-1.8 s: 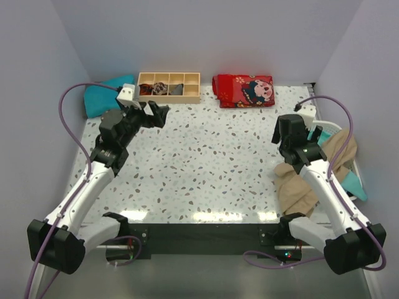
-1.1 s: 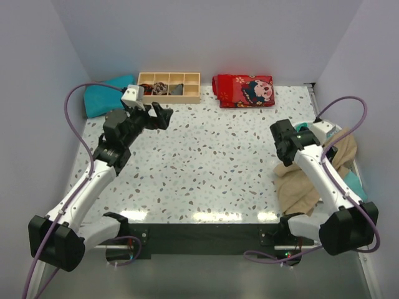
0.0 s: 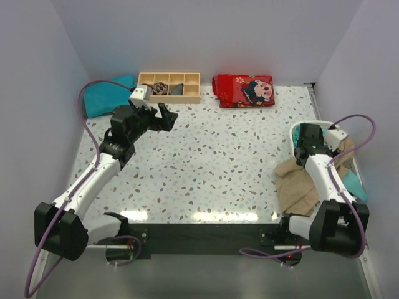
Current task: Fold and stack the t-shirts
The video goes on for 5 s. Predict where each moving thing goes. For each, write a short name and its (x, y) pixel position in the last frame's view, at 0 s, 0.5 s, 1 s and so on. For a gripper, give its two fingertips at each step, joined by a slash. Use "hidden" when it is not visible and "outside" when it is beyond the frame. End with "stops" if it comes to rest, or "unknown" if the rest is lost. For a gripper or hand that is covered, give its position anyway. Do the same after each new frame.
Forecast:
tan t-shirt: (312, 174) (303, 157) (281, 141) (222, 158) (204, 174) (204, 174) (205, 174) (212, 168) (218, 161) (228, 147) (231, 143)
robot's left gripper: (158, 110)/(177, 114) (158, 111)/(177, 115) (156, 111)/(176, 114) (143, 105)/(165, 106) (158, 137)/(176, 138) (167, 158)/(185, 159) (171, 157)/(188, 159) (167, 148)/(186, 150) (172, 141)/(191, 146) (197, 158)/(214, 169) (215, 173)/(230, 187)
robot's right gripper: (320, 159)/(328, 166) (319, 155)/(319, 155) (287, 103)/(287, 103) (210, 139)/(214, 138) (224, 138)/(236, 135) (226, 149)/(238, 147) (234, 152)/(237, 152) (238, 137)/(238, 137) (255, 90)/(255, 90) (266, 70)/(266, 70) (267, 78)/(267, 78)

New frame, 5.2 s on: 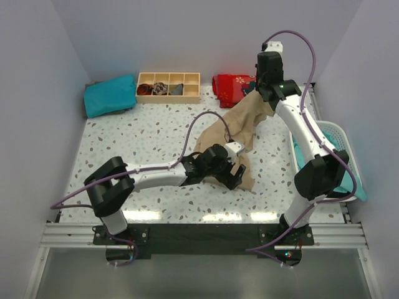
tan t-shirt: (232, 142) (232, 141) (231, 141) (235, 142) (221, 143) (215, 145) (222, 150) (199, 162) (196, 155) stops
robot's left gripper: (226, 168)/(241, 182) (240, 166)/(256, 179) (244, 170)/(244, 171) (213, 144)/(214, 144) (149, 139)/(149, 139) (149, 137)/(149, 137) (134, 138)/(134, 138) (148, 129)/(148, 129) (134, 120)/(150, 117) (147, 109)/(167, 108) (157, 131)/(176, 132)
robot's right gripper: (266, 81)/(266, 81) (266, 84)/(266, 84) (267, 87)/(267, 87) (276, 89)/(276, 89) (288, 96)/(288, 96) (313, 88)/(313, 88) (270, 79)/(270, 79) (252, 101)/(252, 101) (245, 110)/(246, 110) (244, 108)/(255, 107) (241, 120)/(251, 119)

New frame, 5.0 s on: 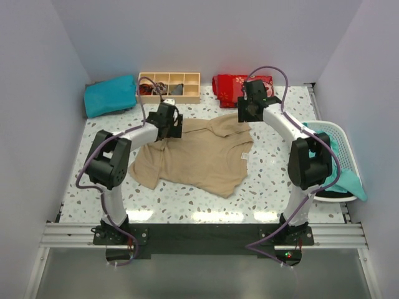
tan t-shirt: (195, 153) (195, 153) (195, 153) (195, 153) (195, 154) (195, 152) (202, 145) (211, 155) (214, 172) (209, 171) (201, 164)
robot's left gripper: (157, 131)/(177, 133) (159, 127)/(167, 128) (158, 121)/(161, 122) (152, 118)/(161, 119) (153, 129)/(173, 133) (163, 126)/(164, 126) (148, 107)/(148, 107) (128, 138)/(129, 139) (153, 148)/(153, 148) (155, 134)/(155, 134) (123, 116)/(142, 111)
robot's right gripper: (241, 120)/(251, 119) (241, 122)/(246, 122) (236, 131)/(243, 131) (240, 126)/(240, 126) (241, 119)/(241, 119) (241, 121)/(241, 121) (258, 109)/(258, 109) (298, 117)/(298, 117) (275, 98)/(275, 98) (244, 110)/(244, 110) (241, 108)/(241, 108)

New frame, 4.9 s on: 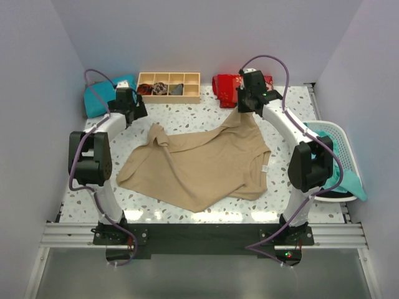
tan t-shirt: (201, 164) (201, 164) (201, 163) (200, 162) (200, 161) (199, 162) (193, 164) (193, 164) (193, 164) (192, 158) (193, 154)
robot's left gripper: (124, 117)/(143, 112) (157, 121)/(175, 120) (153, 134)/(171, 135) (154, 123)/(157, 123) (131, 114)/(137, 112) (144, 117)/(151, 115) (143, 113)/(157, 110) (150, 119)/(165, 117) (156, 125)/(159, 125) (140, 124)/(145, 122) (120, 128)/(137, 123)
robot's right gripper: (241, 108)/(241, 108) (241, 108)/(241, 108) (240, 108)/(240, 108) (244, 110)/(244, 110) (252, 105)/(252, 105) (253, 116)/(253, 116) (247, 154)/(255, 154) (241, 134)/(250, 134) (245, 146)/(245, 146) (251, 134)/(251, 134) (257, 127)/(257, 127)

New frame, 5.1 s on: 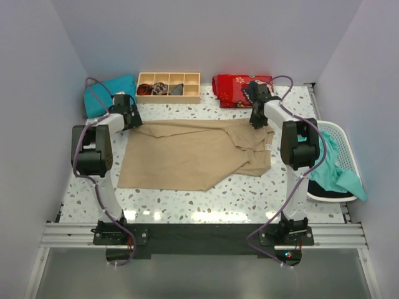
robot's left gripper: (118, 129)/(136, 124) (138, 117)/(158, 115) (154, 122)/(171, 119) (152, 128)/(170, 125) (140, 137)/(159, 135) (133, 136)/(152, 134) (139, 142)/(158, 138) (135, 144)/(154, 140) (137, 142)/(151, 139) (137, 139)/(147, 137) (142, 137)/(142, 137)
robot's right gripper: (257, 127)/(257, 127) (256, 127)/(256, 127) (255, 128)/(255, 128) (255, 128)/(255, 128) (256, 128)/(256, 128) (255, 128)/(256, 128) (252, 119)/(254, 119) (233, 133)/(235, 133) (235, 135)/(237, 135) (238, 148)/(239, 149) (238, 147)/(239, 147)

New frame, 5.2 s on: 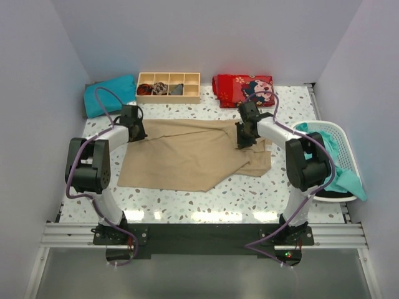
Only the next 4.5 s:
robot's left gripper: (142, 137)/(142, 137) (128, 128)/(128, 128) (117, 138)/(135, 131) (138, 127)/(158, 123) (161, 149)/(180, 149) (167, 151)/(186, 151) (168, 149)/(186, 150) (168, 144)/(186, 145) (168, 143)/(187, 145) (171, 126)/(190, 128)
robot's right gripper: (239, 147)/(241, 147) (243, 151)/(244, 151) (249, 149)/(251, 149) (252, 149)/(256, 150) (247, 174)/(254, 174) (246, 173)/(252, 173) (252, 172)/(252, 172) (263, 171)/(263, 171) (262, 162)/(274, 164) (248, 152)/(259, 153)

